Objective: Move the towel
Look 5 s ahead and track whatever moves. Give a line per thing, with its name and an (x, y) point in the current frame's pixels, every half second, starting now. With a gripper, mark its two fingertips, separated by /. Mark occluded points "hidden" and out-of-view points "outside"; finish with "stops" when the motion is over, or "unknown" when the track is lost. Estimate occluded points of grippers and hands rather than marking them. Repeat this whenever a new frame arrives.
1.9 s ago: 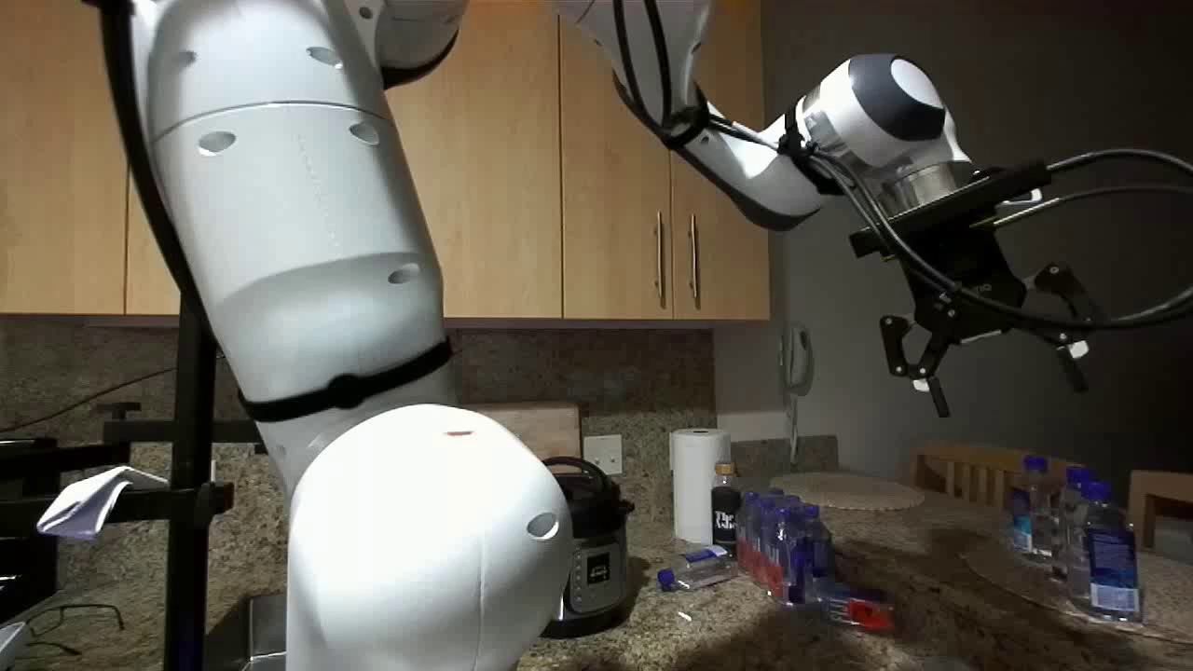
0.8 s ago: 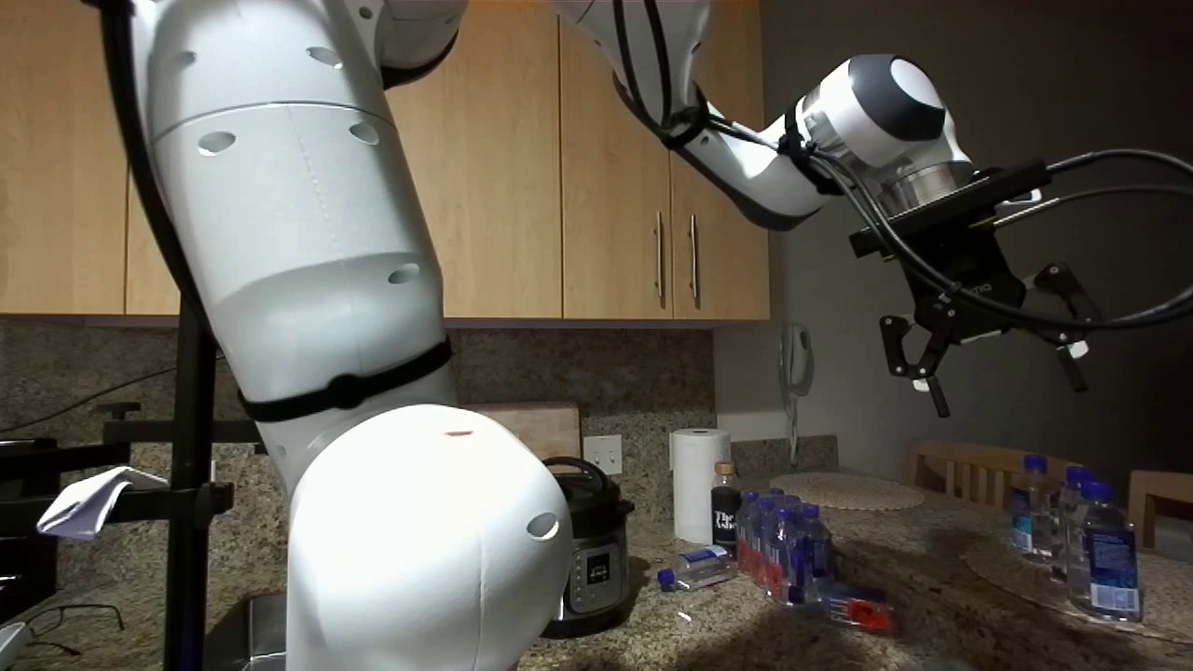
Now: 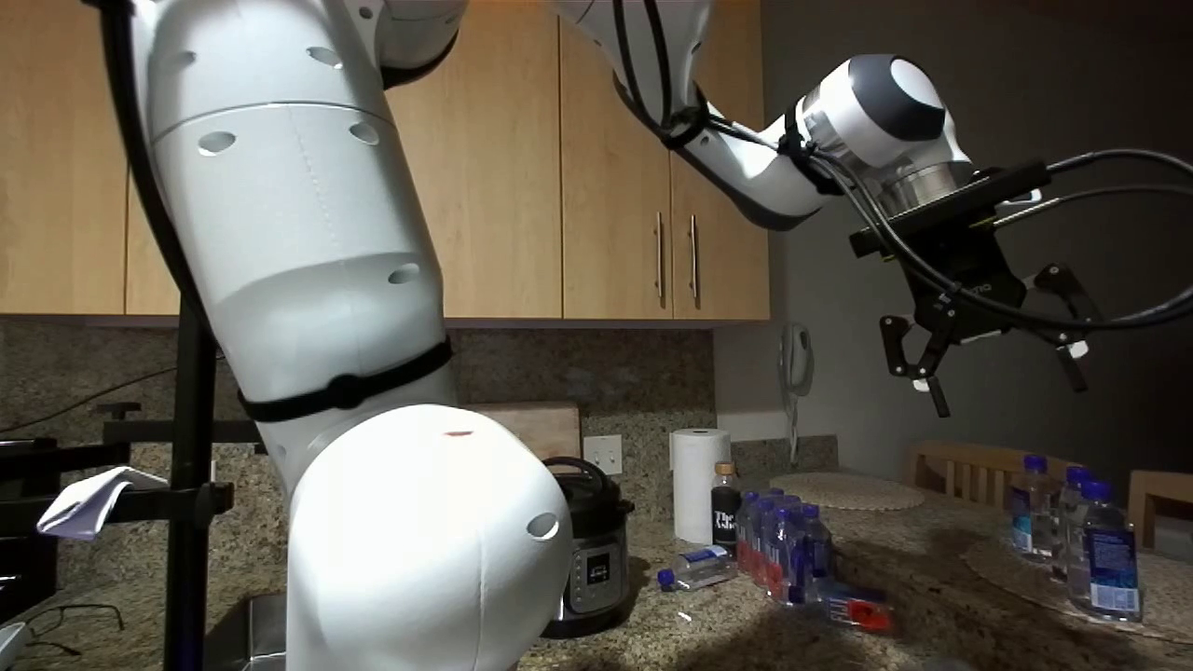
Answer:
gripper: (1077, 391)/(954, 416) (1095, 393)/(971, 417) (1143, 454)/(1016, 465) (1174, 477)/(1039, 485) (1174, 488)/(1038, 491) outside/(1062, 566) outside outside outside outside outside

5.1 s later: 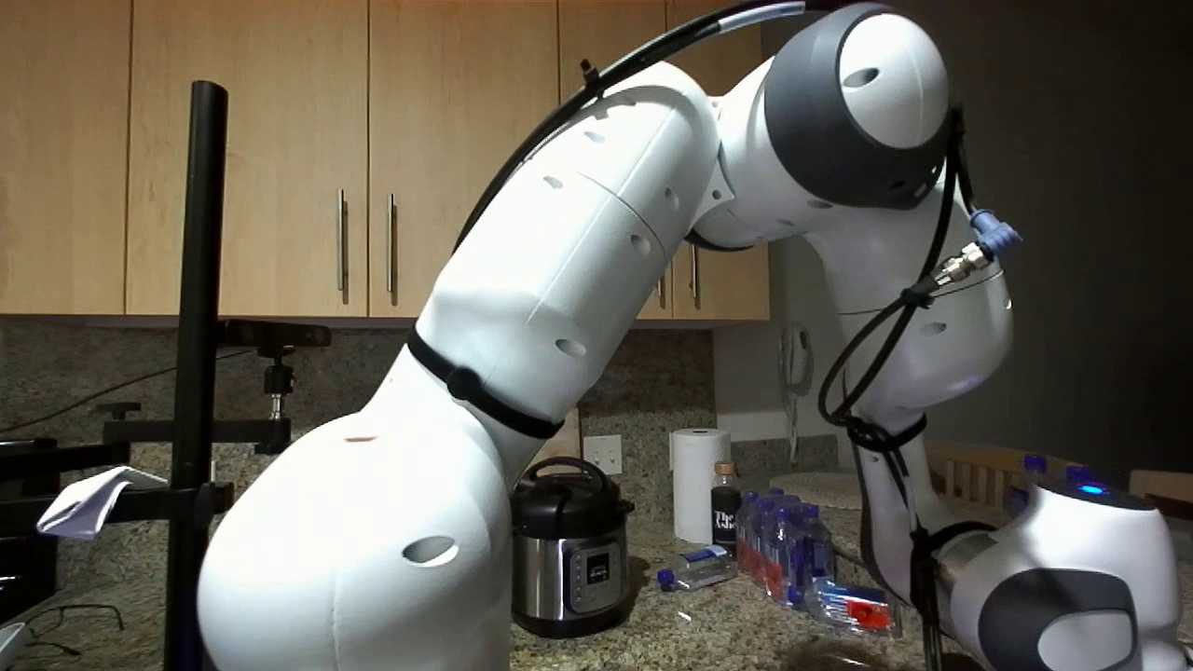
dark grey towel: hidden hidden hidden hidden hidden (872, 662) (830, 642) (795, 623) (760, 605) (735, 599) (727, 601)
gripper: outside outside outside outside outside (864, 659)/(854, 652) (807, 614)/(799, 609) (762, 566)/(756, 561) (733, 556)/(728, 551) (705, 548)/(701, 543) (692, 555)/(689, 550)

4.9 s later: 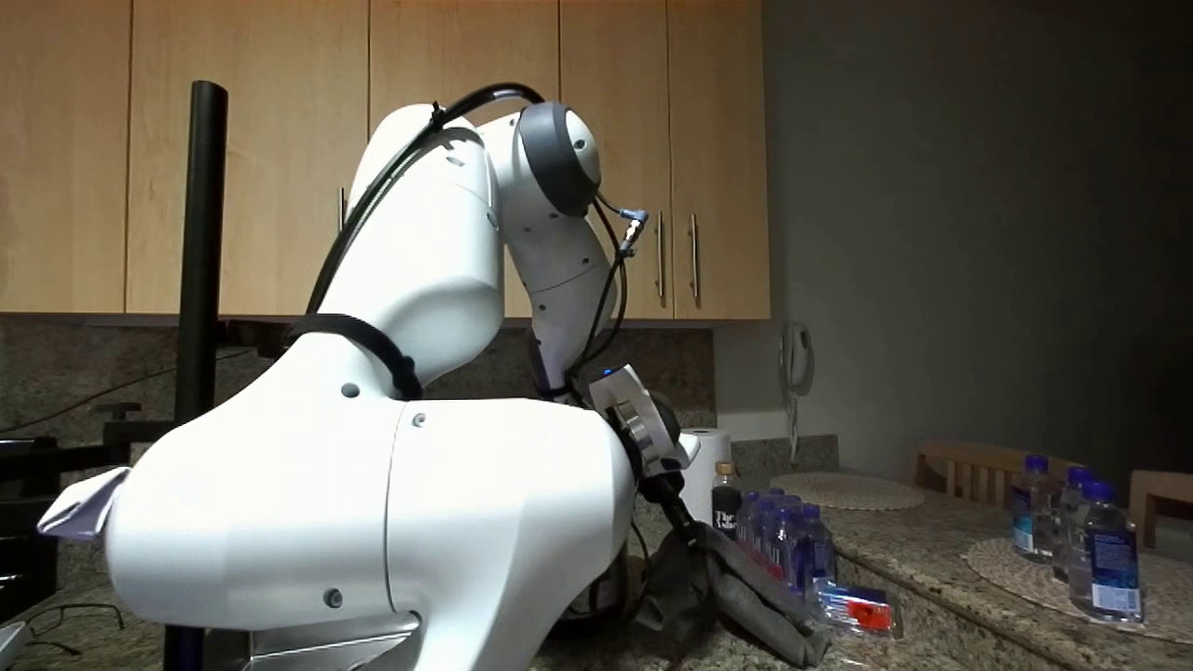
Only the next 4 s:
dark grey towel: (727, 600) (726, 602) (725, 608) (724, 617) (723, 626) stops
gripper: (696, 550)/(693, 546) (693, 556)/(690, 552) (704, 558)/(697, 549) (720, 560)/(706, 540) (713, 539)/(695, 523) (703, 531)/(676, 521) (717, 525)/(679, 516) (741, 516)/(696, 507) (756, 515)/(707, 506)

